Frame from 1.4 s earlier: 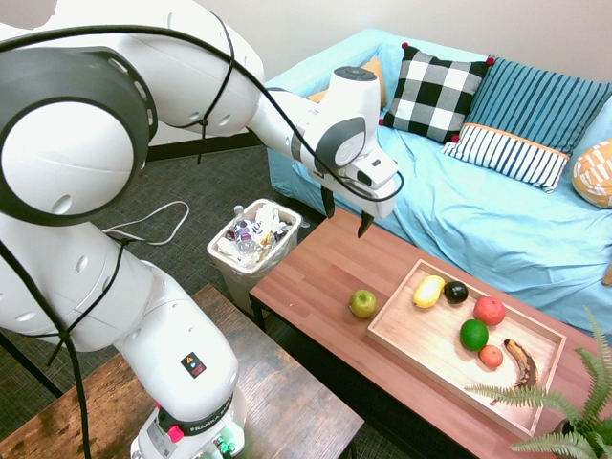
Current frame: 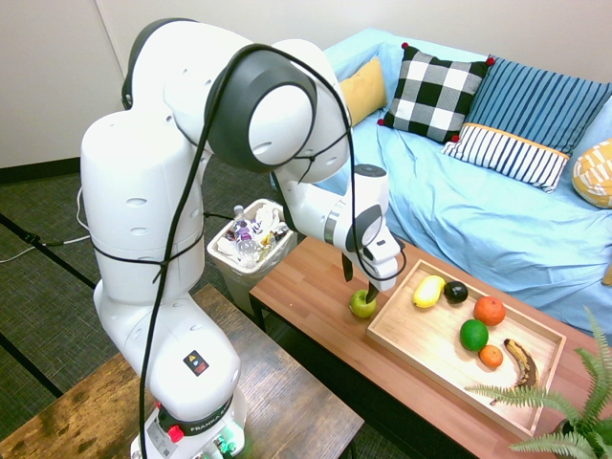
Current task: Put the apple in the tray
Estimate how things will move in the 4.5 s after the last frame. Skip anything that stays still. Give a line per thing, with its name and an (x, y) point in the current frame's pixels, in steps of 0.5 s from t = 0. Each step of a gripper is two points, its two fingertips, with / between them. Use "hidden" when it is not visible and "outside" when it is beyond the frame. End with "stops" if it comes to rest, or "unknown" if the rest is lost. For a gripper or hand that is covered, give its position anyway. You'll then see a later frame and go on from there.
green apple: (362, 304) (362, 304) (362, 304) (362, 303) (366, 297) (400, 304) (423, 323) (433, 329) stops
gripper: (369, 298)/(351, 277) (371, 308)/(355, 287) (370, 311)/(355, 291) (369, 312)/(354, 292) (372, 304)/(360, 288) (406, 314)/(394, 294) (430, 335)/(417, 314) (439, 341)/(427, 320) stops

